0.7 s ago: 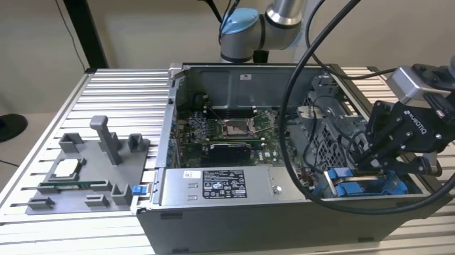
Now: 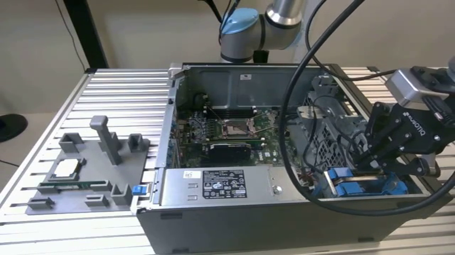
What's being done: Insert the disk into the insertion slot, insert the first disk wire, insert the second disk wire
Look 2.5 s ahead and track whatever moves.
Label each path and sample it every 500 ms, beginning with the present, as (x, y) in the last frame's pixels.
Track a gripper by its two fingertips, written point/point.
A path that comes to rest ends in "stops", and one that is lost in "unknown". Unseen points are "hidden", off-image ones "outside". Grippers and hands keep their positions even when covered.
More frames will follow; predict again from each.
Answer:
gripper: (359, 165)/(359, 165) (358, 167)/(358, 167) (357, 168)/(357, 168) (355, 158)/(364, 176) (353, 142)/(375, 187) (358, 134)/(381, 180)

